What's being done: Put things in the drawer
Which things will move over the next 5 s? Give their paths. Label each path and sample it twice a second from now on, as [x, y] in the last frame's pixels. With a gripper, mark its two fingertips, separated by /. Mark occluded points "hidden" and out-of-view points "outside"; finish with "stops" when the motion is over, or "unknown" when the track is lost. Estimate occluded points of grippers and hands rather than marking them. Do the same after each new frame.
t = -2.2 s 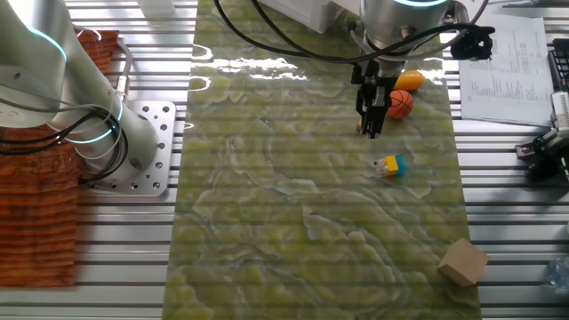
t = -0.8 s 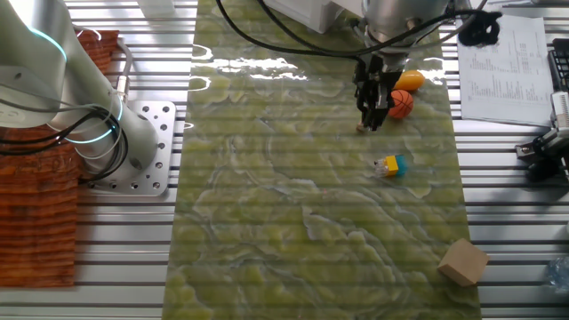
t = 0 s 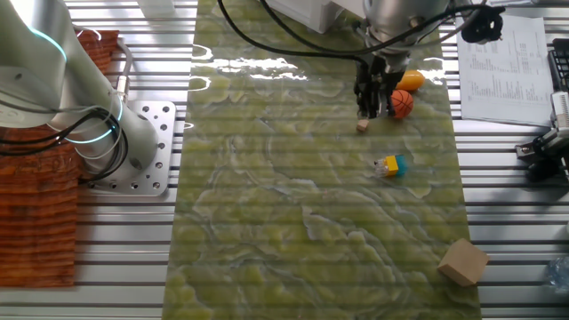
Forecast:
gripper: [363, 115]/[363, 116] [363, 116]/[363, 116] [371, 120]/[371, 120] [383, 120]/[383, 120] [399, 114]/[399, 114] [405, 105]/[405, 105] [412, 96]/[412, 96] [412, 96]/[415, 103] [409, 89]/[418, 109] [401, 82]/[419, 118] [398, 87]/[415, 120]

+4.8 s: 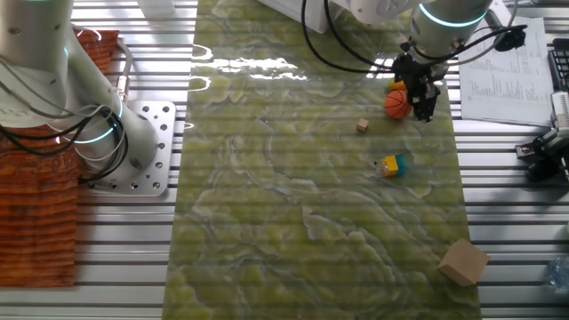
small orange basketball: [399, 104] [399, 104] [399, 104] [399, 104] [399, 104] [399, 105] [398, 106] [405, 95] [413, 72] [408, 56] [404, 39]
gripper: [401, 82]/[419, 118] [398, 89]/[413, 120] [397, 91]/[412, 120] [396, 90]/[411, 119] [395, 92]/[409, 121] [395, 94]/[406, 118] [396, 95]/[405, 116] [402, 90]/[410, 109] [409, 74]/[417, 93] [410, 46]/[419, 66] [401, 23]/[408, 44]

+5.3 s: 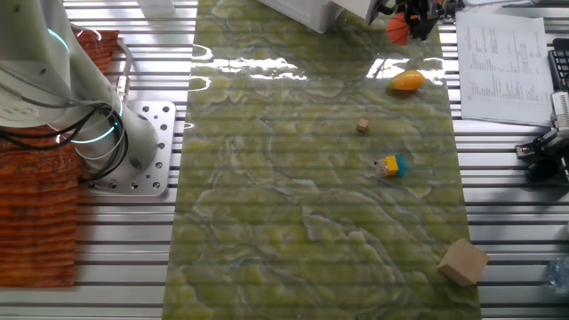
small orange basketball: [401, 29] [402, 29] [403, 24] [405, 14] [406, 4] [405, 0] hidden hidden hidden hidden hidden
gripper: [399, 19]/[408, 39] [398, 20]/[408, 40] [399, 20]/[409, 40] [397, 21]/[411, 39] [399, 3]/[415, 21] outside/[414, 3] outside outside outside outside outside

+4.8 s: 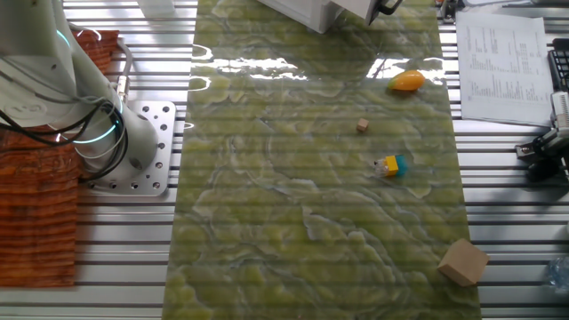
gripper: outside outside outside outside outside outside outside outside [415, 10]/[415, 10] [407, 2]/[407, 2] [405, 3]/[405, 3]

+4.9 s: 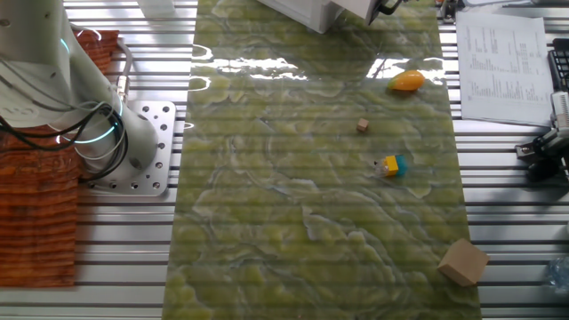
white drawer cabinet: [309, 10] [309, 10] [309, 10] [309, 10] [309, 10] [309, 10] [312, 8] [316, 7] [320, 5] stops
gripper: [405, 2]/[405, 2] [406, 3]/[410, 8] outside/[409, 7] [395, 2]/[400, 8] [395, 2]/[401, 9] [394, 1]/[400, 7] [393, 1]/[395, 3] outside outside outside outside

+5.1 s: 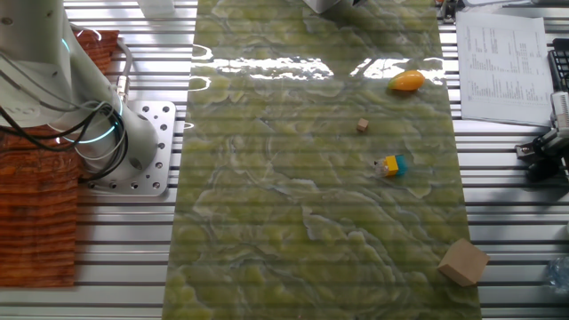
gripper: outside outside outside outside outside outside/[403, 3] [401, 11]/[401, 11] [390, 2]/[390, 2] outside outside outside

